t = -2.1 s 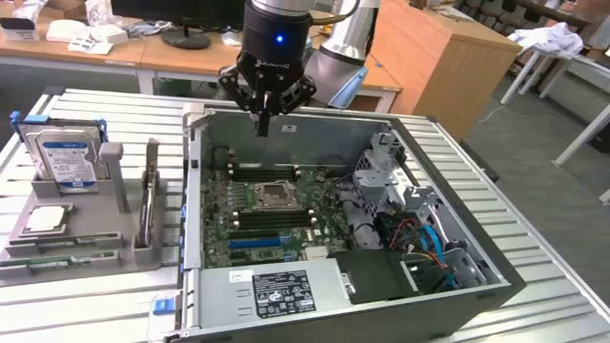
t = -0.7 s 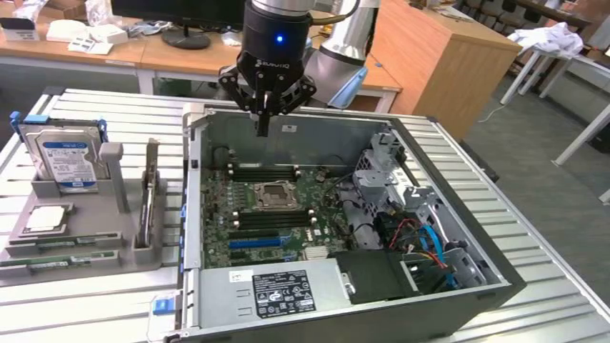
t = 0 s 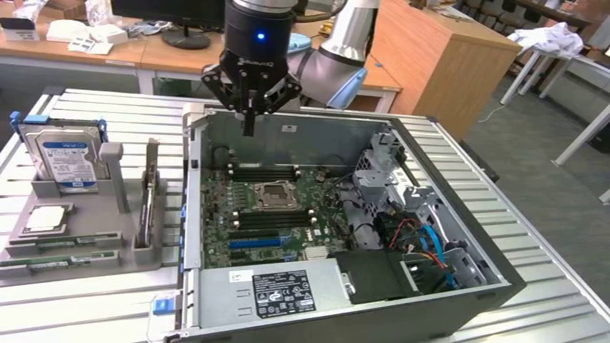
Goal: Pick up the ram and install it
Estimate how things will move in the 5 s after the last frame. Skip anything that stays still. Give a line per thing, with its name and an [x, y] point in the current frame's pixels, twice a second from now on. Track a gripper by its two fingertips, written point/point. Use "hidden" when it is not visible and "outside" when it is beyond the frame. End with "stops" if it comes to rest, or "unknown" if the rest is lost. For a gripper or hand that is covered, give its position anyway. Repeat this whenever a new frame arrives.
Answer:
gripper: [249, 132]/[248, 132] [238, 132]/[237, 132] [225, 131]/[225, 131] [213, 131]/[212, 131] [200, 131]/[200, 131] [187, 131]/[186, 130] [174, 130]/[173, 130] [160, 130]/[159, 130] [144, 130]/[144, 130] [128, 130]/[128, 130] [113, 130]/[113, 129]

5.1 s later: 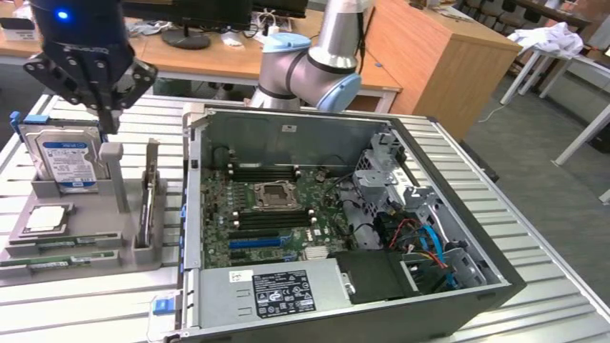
gripper: [111, 130]/[110, 129] [95, 129]/[94, 129] [80, 129]/[80, 129] [68, 129]/[67, 129] [64, 130]/[63, 130] [63, 130]/[63, 130] [62, 132]/[62, 132] [60, 136]/[60, 136] [58, 139]/[58, 139] stops

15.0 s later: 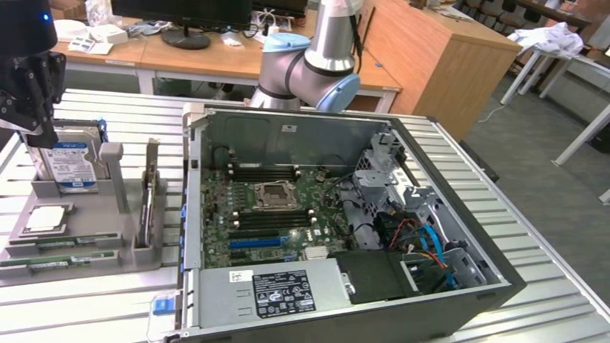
gripper: [46, 143]/[46, 144] [46, 144]/[46, 144] [46, 144]/[46, 144] [46, 144]/[46, 144] [46, 143]/[45, 144] [50, 139]/[42, 149] [51, 141]/[43, 151] [53, 147]/[45, 157] [55, 152]/[47, 163] [56, 158]/[49, 169] [58, 163]/[51, 174]

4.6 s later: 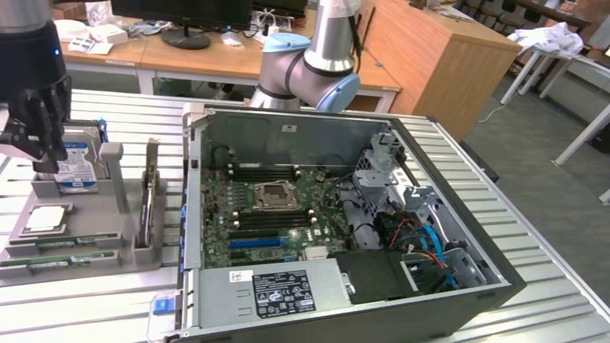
gripper: [57, 159]/[49, 170] [59, 164]/[51, 175] [60, 170]/[53, 180] [62, 175]/[55, 185] [64, 180]/[57, 190] [66, 184]/[59, 195] [67, 189]/[61, 200] [69, 194]/[62, 204] [70, 198]/[64, 209] [72, 202]/[65, 213] [73, 207]/[67, 217]

